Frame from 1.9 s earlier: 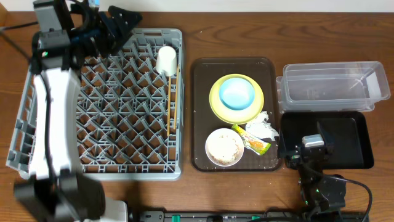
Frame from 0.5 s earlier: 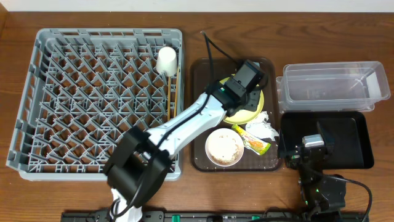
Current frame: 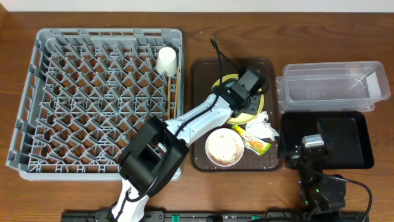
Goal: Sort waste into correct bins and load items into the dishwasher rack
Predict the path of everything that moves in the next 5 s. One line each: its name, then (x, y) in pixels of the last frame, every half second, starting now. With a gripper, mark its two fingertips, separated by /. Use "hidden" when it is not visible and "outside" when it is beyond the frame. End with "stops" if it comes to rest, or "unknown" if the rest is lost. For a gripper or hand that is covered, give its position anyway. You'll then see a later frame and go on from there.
light blue bowl: hidden (236, 93) (236, 93) (236, 93) (233, 86) (227, 75) (220, 64) (200, 68) (180, 72) (167, 76) (163, 82)
left gripper: (253, 111)/(241, 94) (254, 113)/(243, 100) (253, 114)/(243, 101) (250, 111)/(245, 104) (244, 100)/(241, 96) (237, 85)/(234, 80) (229, 69)/(227, 64) (204, 65)/(202, 60) (179, 61)/(178, 56) (161, 61)/(160, 56) (153, 70)/(153, 58)

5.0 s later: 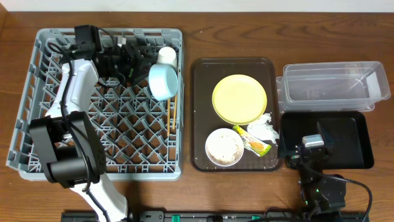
left gripper: (154, 69)/(153, 59) (140, 78)/(146, 59) (138, 80)/(140, 65) (136, 83)/(134, 71) (135, 84)/(129, 75) stops
right gripper: (281, 131)/(318, 123) (280, 131)/(317, 123) (277, 132)/(313, 124) (274, 133)/(309, 124) (272, 134)/(300, 123) (272, 134)/(283, 120) (258, 125)/(260, 117) (260, 138)/(269, 116) (247, 135)/(265, 118) (247, 136)/(262, 120) (253, 128)/(259, 121)

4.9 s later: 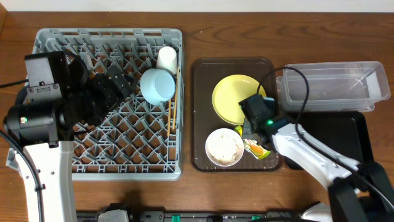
crumpled white napkin: hidden (281, 90) (325, 74) (316, 83) (306, 93) stops
right gripper: (250, 132)/(256, 125) (275, 102)/(278, 96) (315, 84)/(320, 79) (300, 104)/(304, 94) (284, 125)/(288, 109) (262, 146)/(275, 126) (259, 158)/(274, 132) (260, 159)/(275, 129) (261, 159)/(274, 126) (262, 160)/(274, 126) (260, 153)/(268, 124)

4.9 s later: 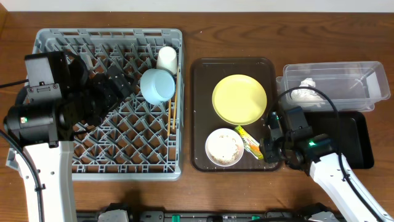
green and orange snack wrapper: (252, 143) (252, 143) (252, 142) (252, 141) (287, 116) (322, 91) (357, 67) (341, 82) (331, 91) stops
right gripper: (262, 153)/(269, 123) (255, 152)/(262, 129) (250, 150)/(256, 134) (252, 144)/(255, 139) (285, 119)/(289, 116) (319, 93)/(323, 92) (352, 68)/(357, 69) (336, 77)/(348, 73) (325, 81)/(339, 70) (316, 99)/(327, 80) (310, 112)/(320, 92)

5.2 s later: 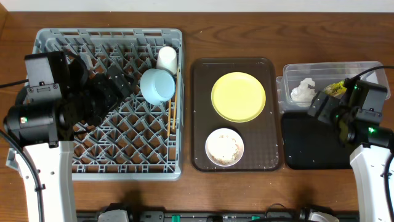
left gripper: (135, 84)/(129, 75) (135, 83)/(129, 75) (138, 84)/(132, 76) (167, 122)/(165, 115) (200, 141)/(201, 132) (219, 151)/(220, 139) (247, 161)/(243, 147) (251, 161)/(243, 147) (253, 160)/(241, 148) (253, 161)/(239, 150) (248, 159)/(238, 152)

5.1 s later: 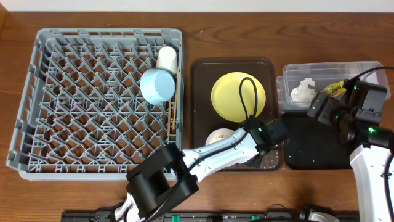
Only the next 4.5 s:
white bowl with food scraps: (224, 147) (224, 147) (218, 147) (207, 130) (193, 113) (183, 102) (179, 109) (204, 125) (235, 134) (239, 139)
left gripper: (247, 158)/(238, 152) (244, 157)/(239, 154) (238, 157)/(234, 154) (226, 139)/(223, 136) (208, 116)/(205, 112) (192, 98)/(190, 94) (189, 104)/(187, 100) (223, 135)/(220, 131) (250, 148)/(248, 144) (255, 152)/(252, 149)

